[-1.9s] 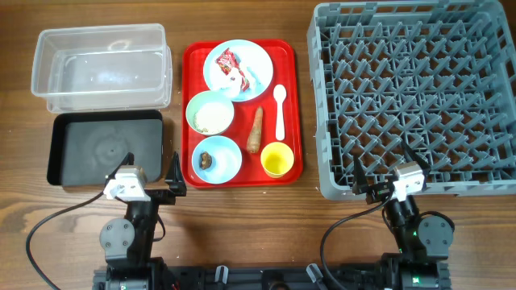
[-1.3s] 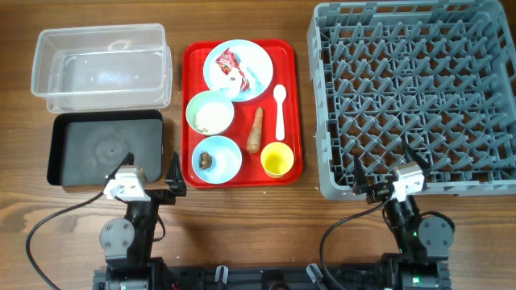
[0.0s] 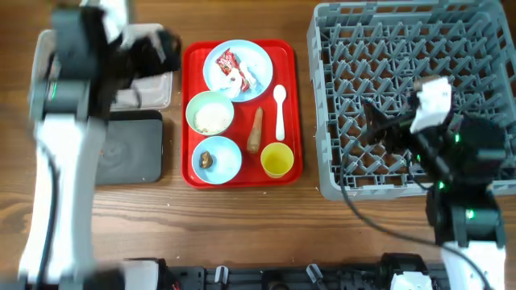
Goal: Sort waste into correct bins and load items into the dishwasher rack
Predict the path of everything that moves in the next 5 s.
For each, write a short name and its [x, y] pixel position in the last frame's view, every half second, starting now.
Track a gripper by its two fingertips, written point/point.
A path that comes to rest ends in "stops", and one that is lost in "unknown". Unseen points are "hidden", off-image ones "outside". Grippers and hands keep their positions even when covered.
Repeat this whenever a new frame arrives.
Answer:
red wrapper: [232, 68] hidden hidden hidden hidden [113, 91] stops
crumpled white napkin: [234, 79] [236, 79] [238, 79] [231, 58] hidden [123, 81] stops
green bowl: [210, 113] [210, 113] [210, 113] [210, 113] [210, 113] [210, 113] [210, 113] [210, 113] [210, 113] [197, 116] [166, 124]
white rice: [211, 118] [211, 118] [211, 118] [211, 118] [211, 118] [211, 118] [211, 118] [211, 118] [211, 118] [198, 121] [165, 129]
robot's left gripper: [137, 52]/[181, 44] [234, 59]/[270, 58] [243, 76]/[256, 71] [239, 60]/[239, 60] [144, 38]/[144, 38] [101, 68]/[117, 44] [96, 49]/[130, 23] [195, 79]/[228, 72] [222, 115]/[242, 115] [234, 121]/[237, 121] [223, 109]/[223, 109]
robot's right gripper: [365, 101]/[412, 86] [343, 109]/[376, 112] [341, 113]/[373, 118] stops

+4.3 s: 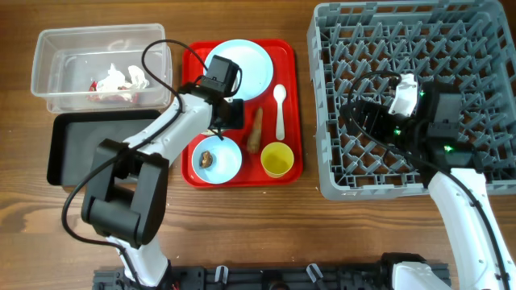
green bowl: [210, 113] [179, 121] [147, 129] [120, 134] [112, 128] [111, 125] [108, 116] [133, 103] [175, 88] [186, 98] [197, 107]
white rice: [211, 118] [178, 126] [146, 133] [116, 140] [105, 143] [109, 155] stops
robot's left gripper: [226, 120]/[240, 120] [232, 119]/[232, 119] [188, 107]/[188, 107] [130, 115]/[130, 115] [110, 111]/[110, 111] [96, 110]/[96, 110] [89, 101]/[89, 101] [114, 93]/[114, 93] [214, 81]/[214, 81] [227, 112]/[229, 112] [227, 120]/[239, 118]

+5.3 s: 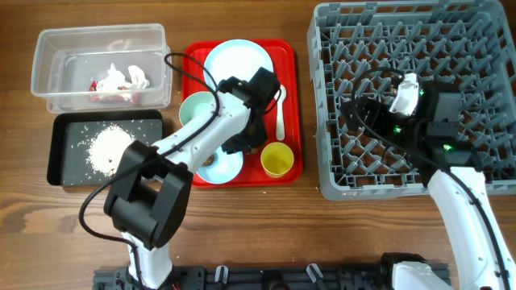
light blue bowl: [217, 160] [216, 143] [202, 127] [136, 123] [131, 127] [184, 128] [197, 143] [211, 159] stops
brown food scrap: [208, 158] hidden hidden hidden [104, 169] stops
carrot: [256, 130] [256, 130] [256, 130] [256, 130] [256, 130] [256, 130] [256, 130] [256, 130] [256, 130] [257, 125] [232, 114]
robot's left gripper: [235, 149]/[250, 146] [240, 158]/[241, 158] [219, 118]/[219, 118] [130, 112]/[130, 112] [105, 118]/[105, 118] [211, 137]/[211, 137] [229, 154]/[235, 154] [241, 102]/[265, 102] [248, 127]/[267, 130] [254, 135]/[261, 136] [254, 105]/[257, 105]

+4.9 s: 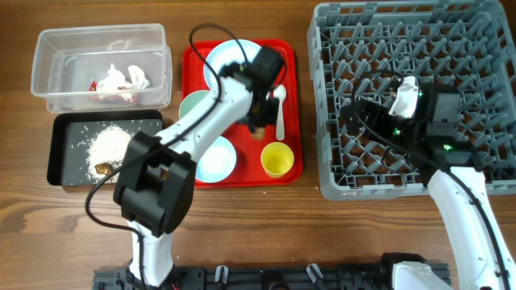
carrot: [259, 117] [127, 101] [108, 139] [117, 136] [127, 133] stops
yellow cup: [277, 160] [277, 160] [277, 160] [277, 160] [277, 160] [277, 160] [277, 160] [281, 154] [284, 141] [288, 118] [292, 94]
robot's left gripper: [259, 118]/[262, 119] [135, 102]/[139, 100] [109, 145]/[111, 142] [108, 145]/[115, 134] [109, 123]/[117, 113] [254, 130]/[276, 136] [259, 146]/[274, 152] [267, 151]/[269, 152] [261, 119]/[262, 119] [251, 83]/[251, 83] [281, 102]/[281, 102]
robot's right gripper: [342, 110]/[373, 121] [343, 110]/[373, 121] [343, 110]/[373, 121] [343, 110]/[373, 121] [343, 110]/[373, 121] [343, 111]/[373, 121] [343, 111]/[373, 121] [343, 111]/[373, 121] [336, 89]/[361, 95] [314, 88]/[327, 70] [293, 101]/[301, 79]

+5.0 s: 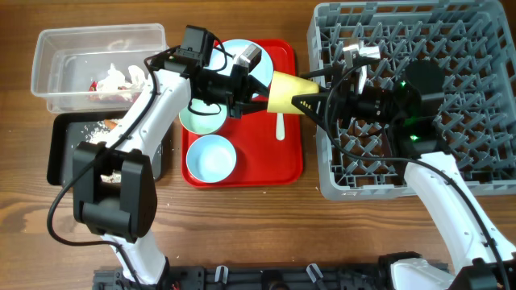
yellow cup: [292, 94] [291, 93] [289, 94] [318, 85] [346, 83] [365, 112] [381, 149] [382, 160] [380, 165] [377, 170] hidden
robot's left gripper: [281, 102]/[281, 102] [281, 102]/[281, 102] [280, 102]/[280, 100] [280, 102]/[280, 100] [262, 109]/[266, 106] [239, 112]/[247, 109] [231, 111]/[240, 109] [230, 111]/[239, 109] [230, 111]/[239, 109] [229, 111]/[239, 109] [175, 87]/[190, 81]
robot's right gripper: [293, 101]/[301, 79] [291, 107]/[295, 89] [290, 106]/[292, 90] [313, 98]/[315, 84] [349, 85]/[359, 87] [386, 99]/[408, 108] [386, 145]/[411, 156] [369, 155]/[396, 163] [369, 143]/[400, 152] [338, 82]/[370, 86] [292, 63]/[321, 63]

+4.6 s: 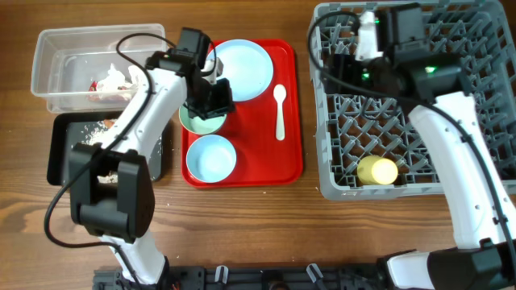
light blue bowl: [211, 159] [211, 159] [211, 159] [212, 159] [234, 133] [322, 31] [350, 25] [359, 28] [341, 46] [337, 49] [337, 49]
robot's left gripper: [226, 112]/[236, 109] [149, 88]/[165, 81] [91, 90]/[134, 70] stops
robot's right gripper: [322, 75]/[353, 77] [283, 61]/[310, 61] [224, 140]/[245, 134] [229, 151]/[238, 149] [243, 153]/[244, 153] [366, 20]/[367, 21] outside [368, 21]/[368, 21] [325, 33]/[351, 17] [291, 46]/[323, 26] [215, 97]/[242, 99]

